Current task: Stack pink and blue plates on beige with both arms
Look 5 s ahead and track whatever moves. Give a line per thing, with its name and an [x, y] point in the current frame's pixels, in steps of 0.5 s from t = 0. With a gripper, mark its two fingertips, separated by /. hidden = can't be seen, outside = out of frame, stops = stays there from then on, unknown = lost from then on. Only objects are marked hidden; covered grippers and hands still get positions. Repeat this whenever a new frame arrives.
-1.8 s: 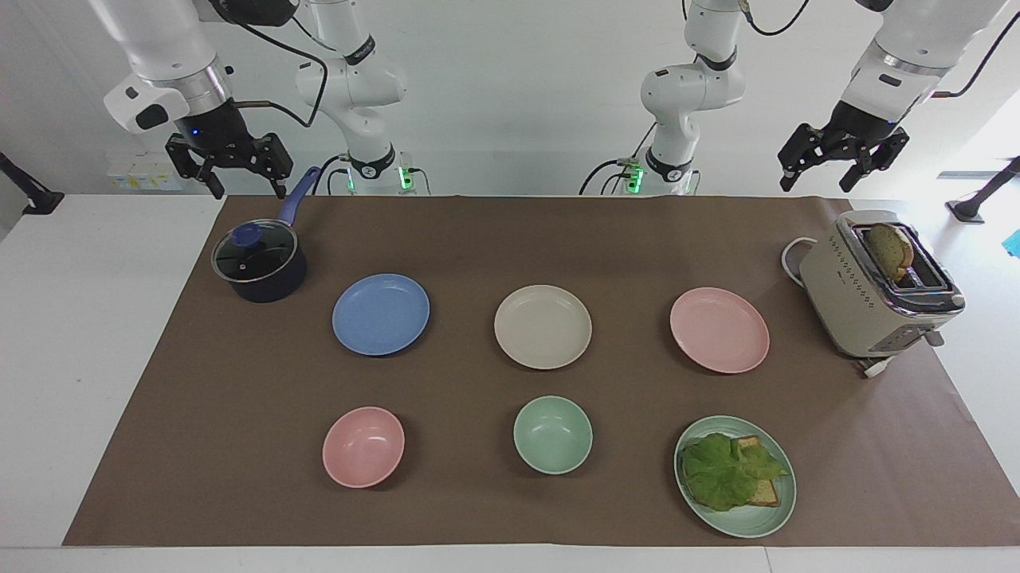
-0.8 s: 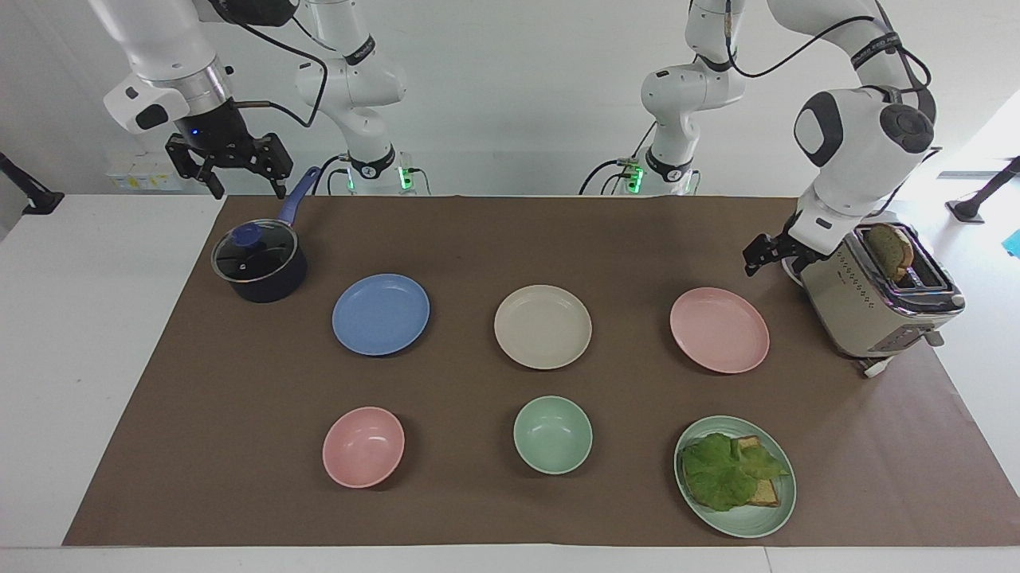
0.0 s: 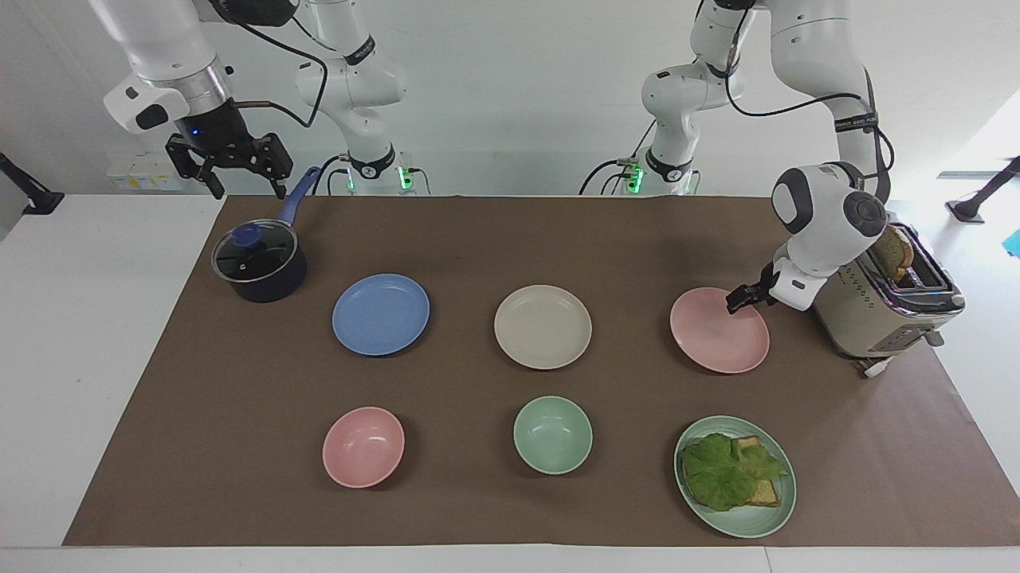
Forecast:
pink plate: [719, 329] [719, 329] [710, 323] [660, 302] [596, 286] [542, 298] [540, 311] [543, 322] stops
robot's left gripper: [733, 309]/[768, 301] [735, 308]/[750, 301] [746, 299]/[748, 299] [704, 283]/[706, 282] [622, 274]/[624, 274] [578, 291]/[580, 291] [582, 299]/[583, 299] [579, 303]/[593, 301] [603, 310]/[640, 303] [728, 290]/[770, 279] [776, 261]/[827, 250]
robot's right gripper: [222, 194]/[280, 194] [222, 194]/[280, 194] [222, 194]/[280, 194] [220, 194]/[278, 194] [221, 195]/[279, 195] [221, 195]/[279, 195] [221, 195]/[279, 195] [221, 195]/[279, 195] [224, 200]/[281, 200] [267, 243]/[319, 240] [298, 290]/[343, 285]

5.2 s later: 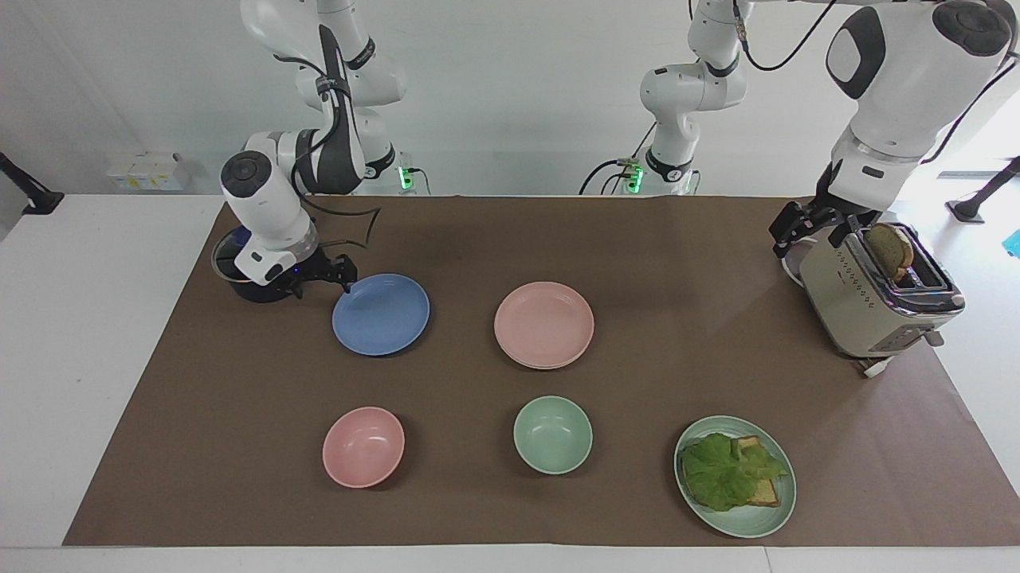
blue plate: [381, 314] [381, 314] [381, 312] [382, 298] [379, 284] [439, 280] [520, 290] [541, 306] [543, 309] [542, 313] [540, 317]
robot's right gripper: [302, 295]/[346, 290] [308, 300]/[350, 295] [322, 304]/[351, 300] [336, 303]/[338, 303] [324, 286]/[326, 285] [384, 276]/[386, 276] [467, 285]/[470, 285] [493, 298]/[495, 298] [494, 301]/[496, 301] [493, 302]/[496, 302] [465, 308]/[502, 306]

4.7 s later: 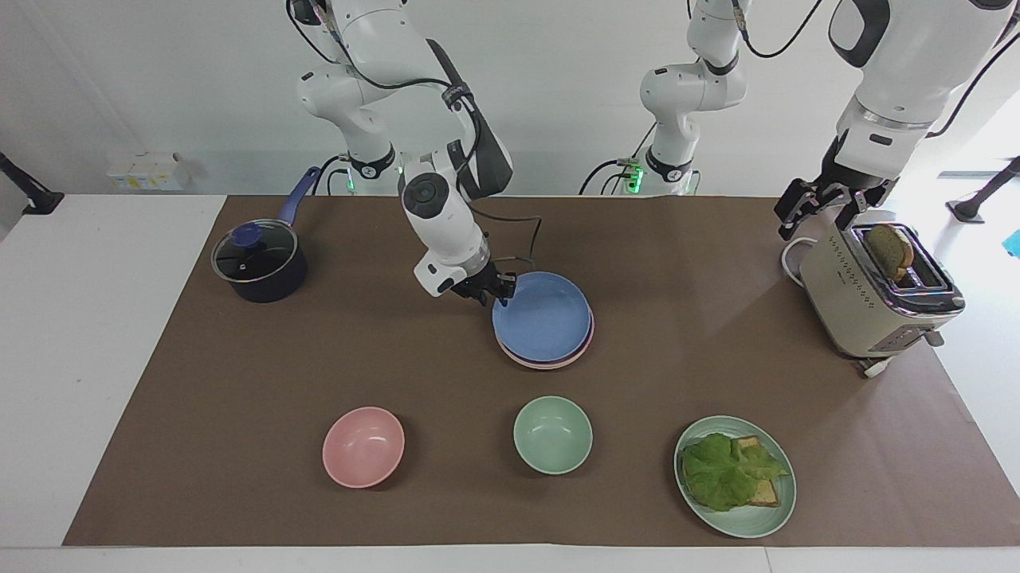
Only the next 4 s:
robot's right gripper: [485, 303]/[504, 303] [428, 311]/[475, 309] [349, 283]/[402, 284] [298, 236]/[352, 240] [235, 214]/[289, 217] [209, 207]/[265, 210] [207, 175]/[266, 177] [234, 182]/[292, 182] [233, 182]/[291, 183]

